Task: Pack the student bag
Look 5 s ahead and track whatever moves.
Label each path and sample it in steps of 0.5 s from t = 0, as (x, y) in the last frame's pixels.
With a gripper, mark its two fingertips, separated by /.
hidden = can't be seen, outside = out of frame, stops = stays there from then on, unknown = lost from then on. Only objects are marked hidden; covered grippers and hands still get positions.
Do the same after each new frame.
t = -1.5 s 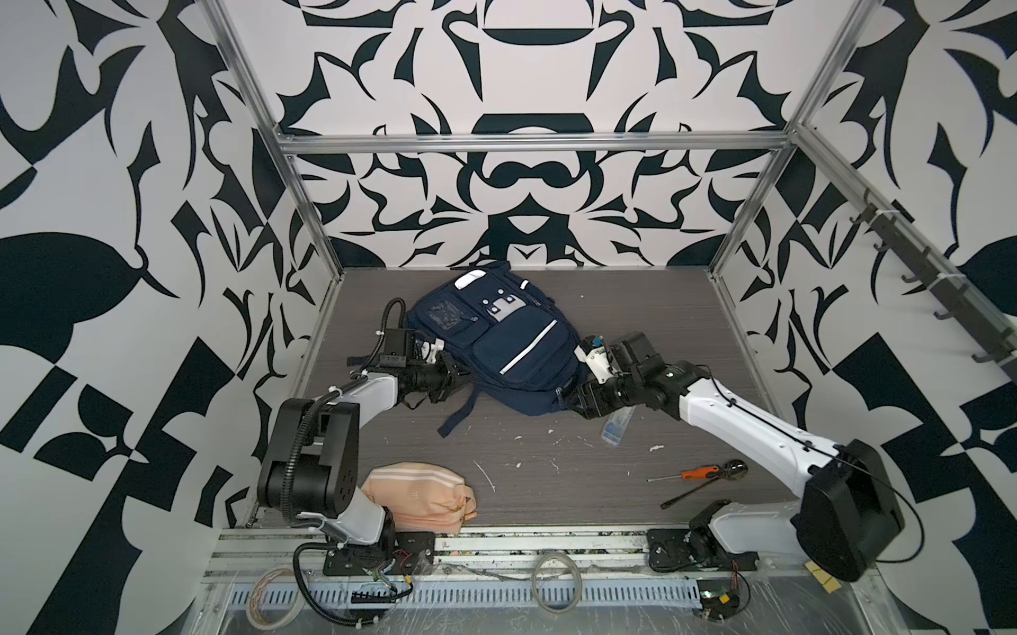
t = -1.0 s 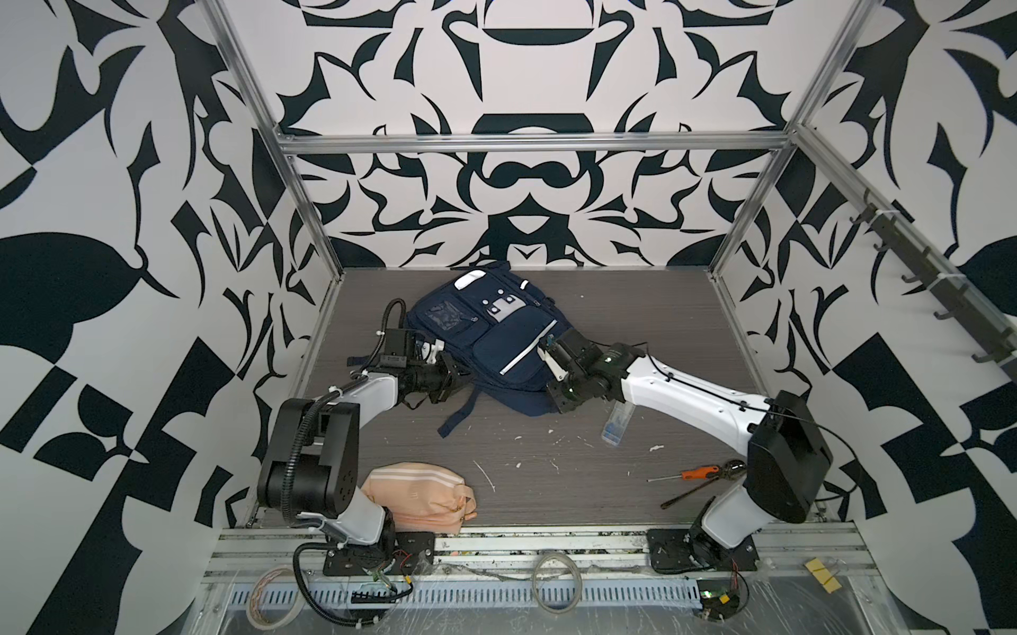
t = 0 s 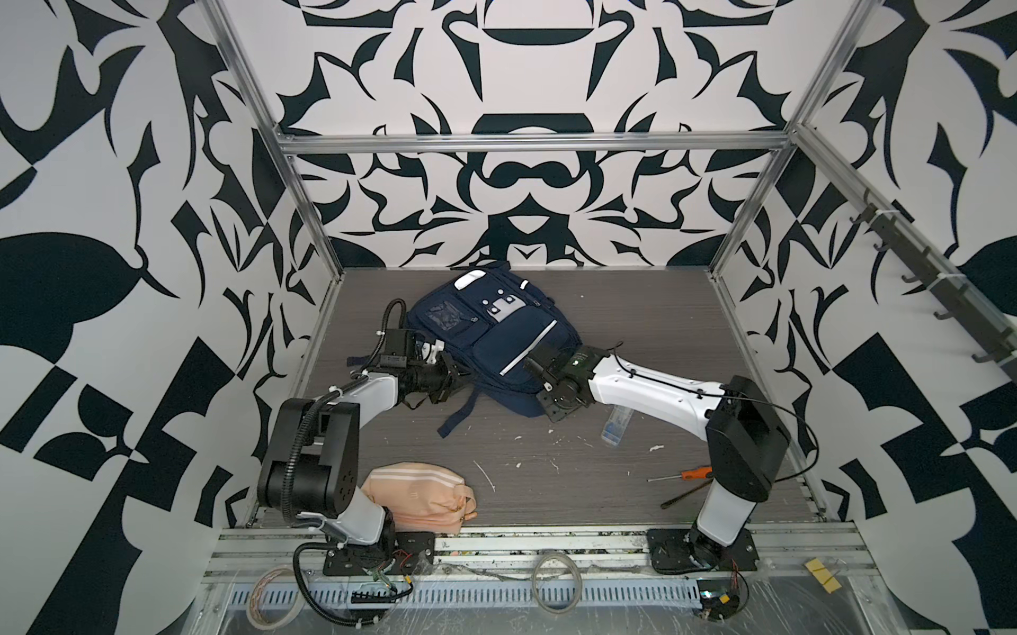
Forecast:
left gripper: (466, 371)/(466, 379) (464, 371)/(464, 379) (462, 371)/(462, 378) (461, 371)/(461, 377) (462, 369)/(462, 376) (462, 368)/(462, 375) (461, 368)/(461, 375) (451, 368)/(451, 375) (462, 376)/(458, 387) (454, 392)/(447, 425) (446, 393)/(439, 418)
right gripper: (542, 403)/(555, 419) (563, 397)/(574, 413) (580, 393)/(588, 408) (562, 398)/(571, 409) (561, 396)/(569, 405) (559, 395)/(566, 404) (561, 395)/(570, 405) (572, 392)/(583, 405) (540, 402)/(551, 414) (507, 410)/(520, 422) (528, 395)/(539, 408)

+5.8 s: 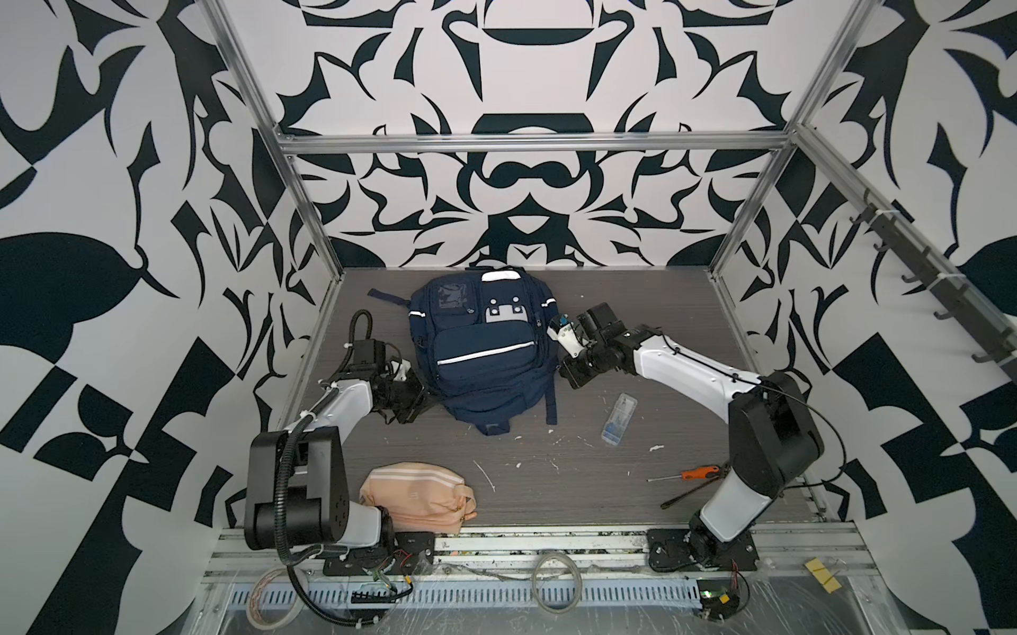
navy blue backpack: (485, 344) (479, 342) (471, 338) (495, 338) (513, 353) (520, 364) (521, 365) (520, 367) stops
left gripper: (432, 395)/(427, 405) (432, 392)/(427, 401) (432, 388)/(429, 398) (441, 354)/(437, 364) (521, 365)/(517, 377) (554, 395)/(547, 406) (550, 403)/(542, 414) (550, 403)/(542, 414) (536, 384)/(528, 398) (524, 377)/(516, 393) (514, 378)/(505, 392)
right gripper: (561, 371)/(570, 384) (559, 350)/(569, 362) (550, 331)/(561, 342) (566, 325)/(576, 336) (577, 364)/(585, 376) (579, 391)/(589, 403) (587, 385)/(596, 398) (593, 376)/(602, 388) (586, 356)/(594, 366) stops

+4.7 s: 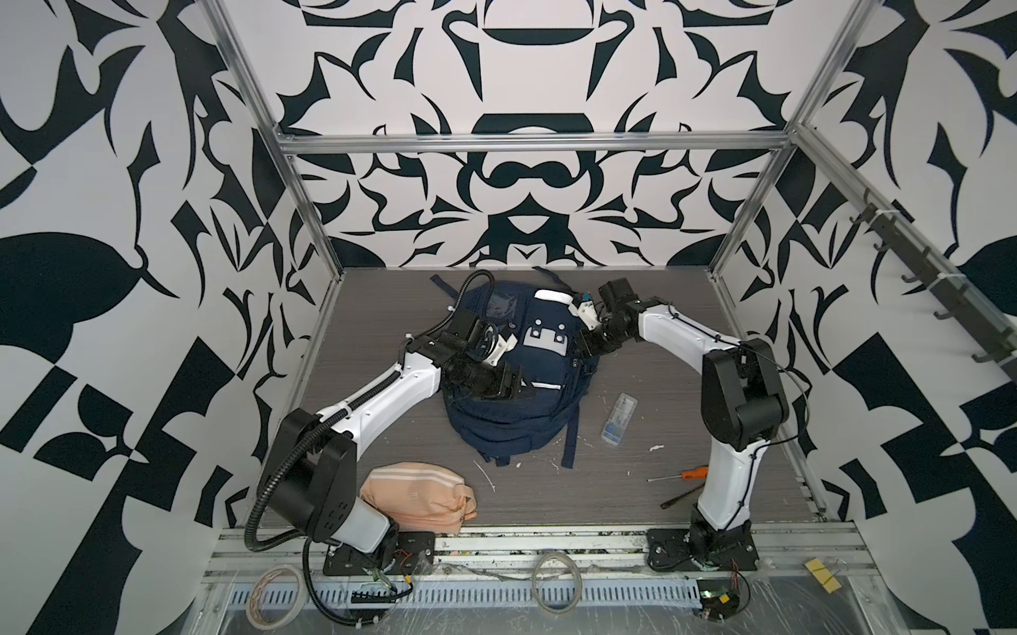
navy blue backpack: (520, 368) (520, 379) (520, 390) (520, 402) (521, 397) (524, 386) (523, 375) stops
left gripper: (523, 381)/(515, 397) (508, 376)/(499, 389) (493, 370)/(483, 382) (493, 376)/(480, 391) (491, 359)/(481, 373) (492, 339)/(484, 352) (466, 336)/(459, 351) (471, 342)/(463, 356) (466, 348)/(459, 361) stops
right gripper: (578, 344)/(586, 354) (582, 355)/(590, 365) (585, 366)/(595, 376) (585, 383)/(594, 392) (589, 382)/(599, 393) (592, 380)/(603, 391) (591, 359)/(603, 370) (594, 376)/(605, 387) (596, 366)/(605, 377) (590, 371)/(599, 382) (586, 374)/(596, 385)

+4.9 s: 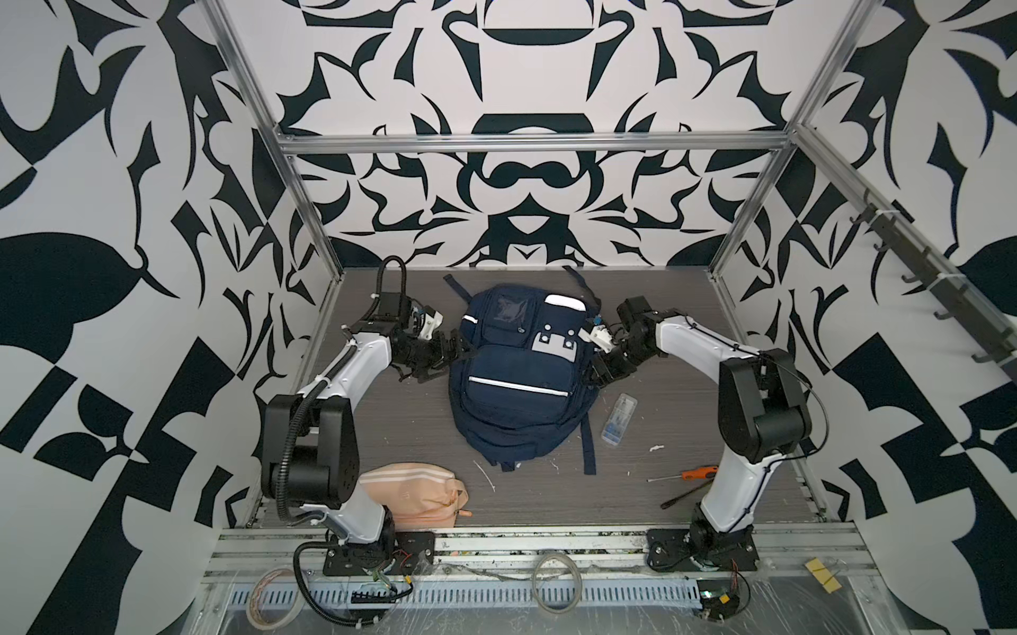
navy blue backpack: (523, 373) (523, 373) (523, 373) (523, 374) (527, 376) (530, 374) (534, 372) (542, 367) (542, 351) (545, 346) (550, 354)
left gripper: (459, 348)/(453, 362) (462, 344)/(456, 359) (454, 343)/(445, 368) (445, 369)/(426, 400) (448, 375)/(430, 405) (455, 387)/(443, 408) (462, 399)/(457, 411) (469, 393)/(465, 404) (478, 389)/(475, 398) (481, 379)/(478, 389) (481, 371)/(478, 383)
right gripper: (586, 373)/(596, 384) (585, 376)/(594, 387) (583, 379)/(593, 392) (585, 379)/(597, 392) (589, 383)/(601, 396) (593, 380)/(604, 391) (597, 376)/(607, 386) (604, 377)/(612, 387) (597, 343)/(604, 354) (596, 349)/(602, 359) (583, 378)/(594, 387)

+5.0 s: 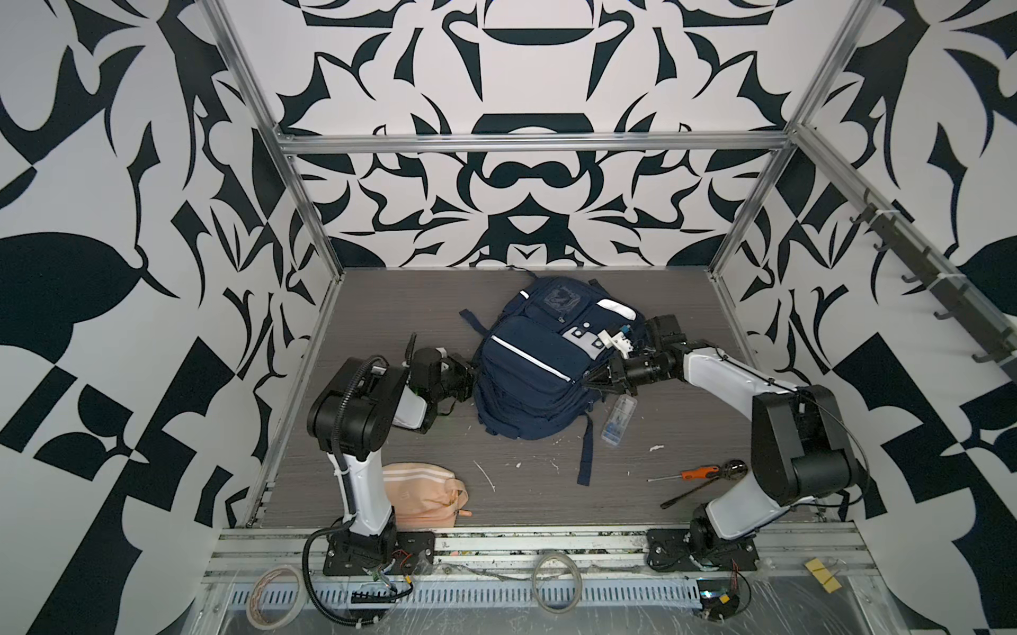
navy blue backpack: (550, 354) (552, 356) (550, 354) (552, 349) (556, 348) (557, 346) (559, 343) (561, 339) (561, 338) (563, 339) (570, 337)
left gripper: (481, 371)/(478, 383) (485, 364)/(482, 377) (482, 356)/(478, 369) (483, 335)/(478, 349) (531, 353)/(524, 371) (556, 387)/(546, 404) (563, 401)/(552, 417) (569, 407)/(557, 421) (568, 401)/(555, 417) (539, 387)/(527, 403) (507, 369)/(497, 386)
right gripper: (583, 378)/(594, 387) (563, 401)/(576, 411) (551, 402)/(564, 412) (551, 386)/(556, 402) (603, 367)/(612, 380) (615, 379)/(625, 391) (614, 383)/(623, 394) (613, 381)/(621, 392) (611, 376)/(619, 387) (611, 373)/(619, 384) (628, 368)/(636, 378)

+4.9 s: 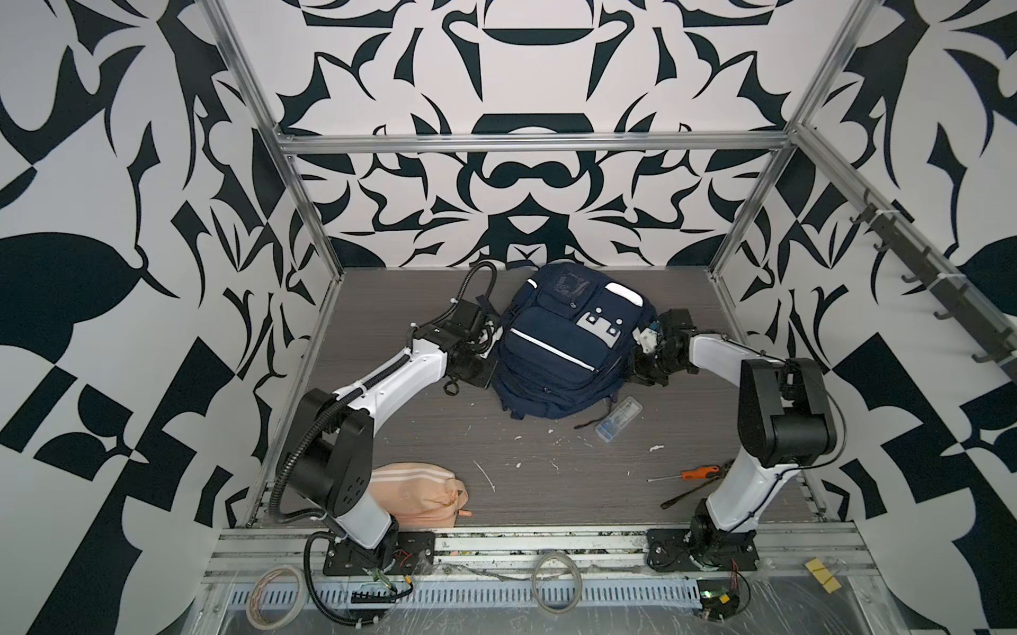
left gripper: (497, 367)/(488, 384) (547, 378)/(536, 393) (570, 378)/(558, 392) (572, 389)/(558, 403) (542, 372)/(531, 386) (513, 354)/(505, 368) (475, 324)/(472, 341) (502, 317)/(496, 332) (512, 357)/(505, 375) (462, 347)/(447, 378) (413, 338)/(388, 381)
right gripper: (628, 368)/(636, 378) (631, 366)/(639, 377) (632, 365)/(640, 376) (632, 365)/(640, 376) (631, 365)/(638, 376) (629, 365)/(637, 376) (631, 365)/(639, 376) (634, 360)/(642, 371) (609, 349)/(617, 360) (549, 407)/(566, 407) (489, 464)/(515, 453)

